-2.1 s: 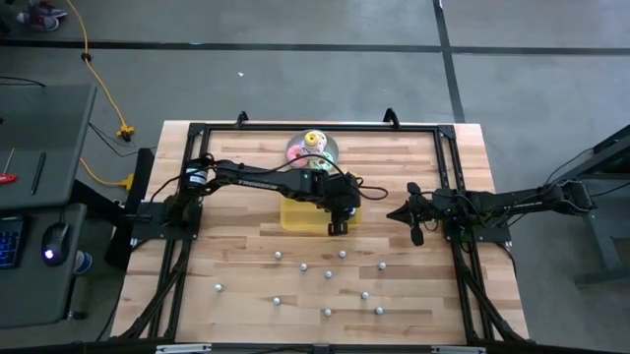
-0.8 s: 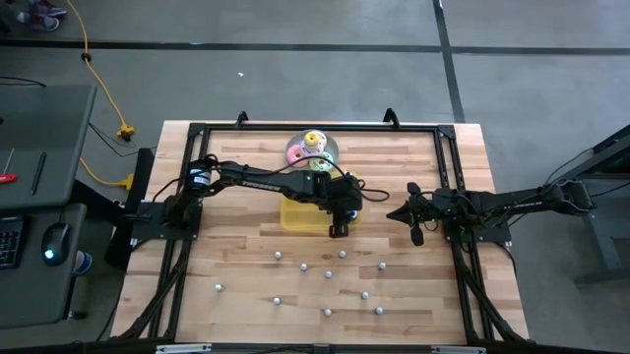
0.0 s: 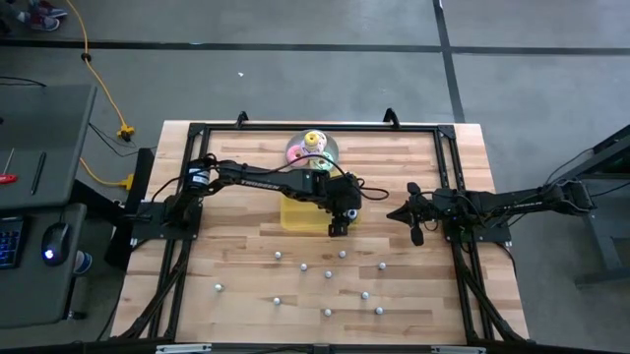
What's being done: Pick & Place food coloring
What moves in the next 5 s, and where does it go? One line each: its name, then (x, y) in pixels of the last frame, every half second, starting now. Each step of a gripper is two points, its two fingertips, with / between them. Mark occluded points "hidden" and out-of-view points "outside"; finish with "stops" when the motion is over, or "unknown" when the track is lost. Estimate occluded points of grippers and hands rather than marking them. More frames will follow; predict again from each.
left gripper: (352, 205)/(349, 221) (350, 192)/(348, 208) (358, 205)/(354, 223) (366, 217)/(361, 236) (374, 227)/(369, 244) (381, 239)/(377, 257) (384, 250)/(379, 266) (389, 256)/(385, 270) stops

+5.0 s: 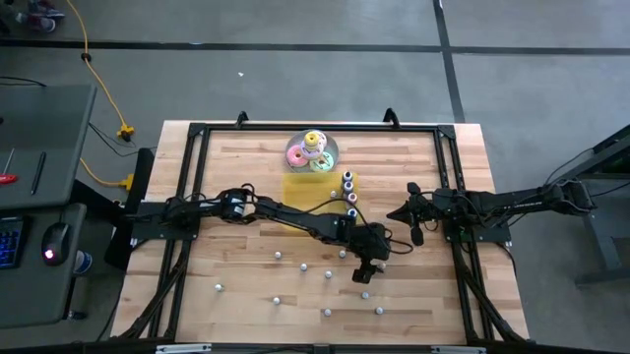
small white-capped bottle: (382, 265) (382, 265) (382, 265) (382, 265) (382, 265) (382, 265) (382, 265) (382, 266) hidden hidden (332, 202)
left gripper: (388, 258)/(384, 272) (388, 258)/(384, 272) (388, 258)/(384, 272) (388, 258)/(384, 272) (385, 258)/(382, 272) (386, 258)/(382, 271) (387, 258)/(384, 271) (385, 263)/(382, 271) (385, 251)/(384, 258) (375, 229)/(374, 236) (341, 204)/(341, 211)

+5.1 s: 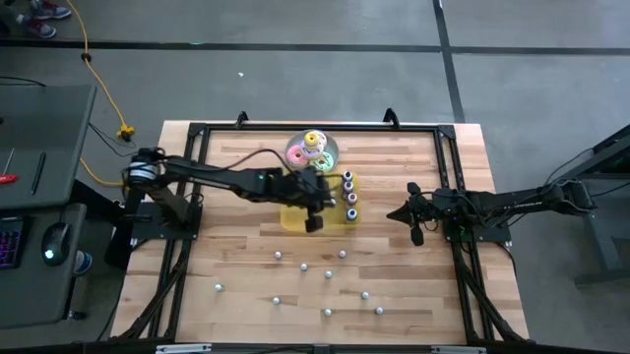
small white-capped bottle: (332, 202) (315, 196) (312, 195) (322, 210) (325, 206) (323, 212) (327, 210) stops
left gripper: (334, 199)/(334, 206) (318, 194)/(318, 202) (314, 192)/(315, 201) (324, 206)/(323, 215) (326, 203)/(325, 210) (325, 209)/(322, 216) (329, 207)/(326, 214) (331, 203)/(328, 211) (332, 201)/(330, 209) (332, 201)/(330, 209) (334, 195)/(330, 208)

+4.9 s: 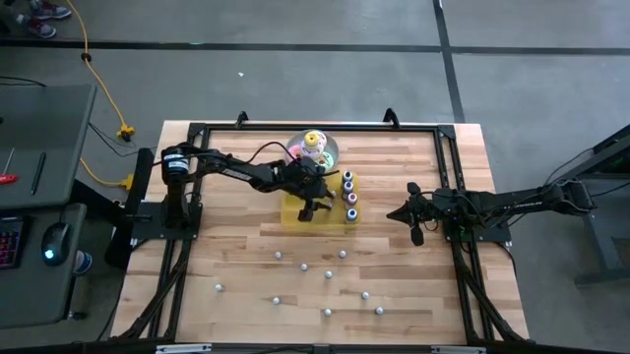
left gripper: (334, 197)/(330, 209) (336, 188)/(332, 202) (328, 213)/(324, 228) (337, 254)/(331, 268) (356, 296)/(349, 310) (391, 325)/(385, 339) (388, 313)/(381, 327) (381, 304)/(374, 317) stops

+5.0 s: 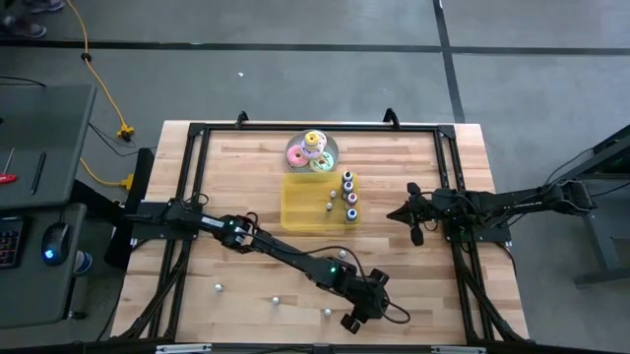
small white-capped bottle: hidden hidden hidden hidden hidden hidden (342, 262) (316, 239) (317, 207) (319, 201) (319, 207)
left gripper: (382, 305)/(375, 317) (381, 307)/(376, 315) (381, 308)/(377, 315) (382, 307)/(378, 314) (383, 296)/(379, 303) (364, 277)/(360, 284) (345, 259)/(341, 265) (319, 236)/(316, 243) (318, 203)/(318, 211) (319, 197)/(319, 205) (321, 203)/(320, 211)

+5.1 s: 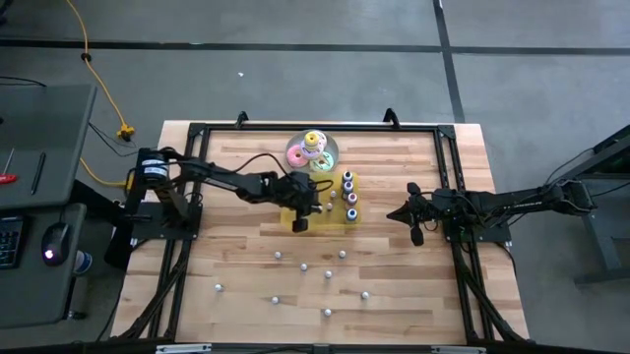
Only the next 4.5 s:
left gripper: (321, 205)/(320, 212) (323, 207)/(322, 215) (325, 209)/(324, 217) (326, 210)/(325, 218) (327, 210)/(326, 218) (327, 209)/(326, 219) (333, 209)/(332, 219) (336, 208)/(335, 219) (331, 208)/(329, 219) (342, 239)/(340, 250)

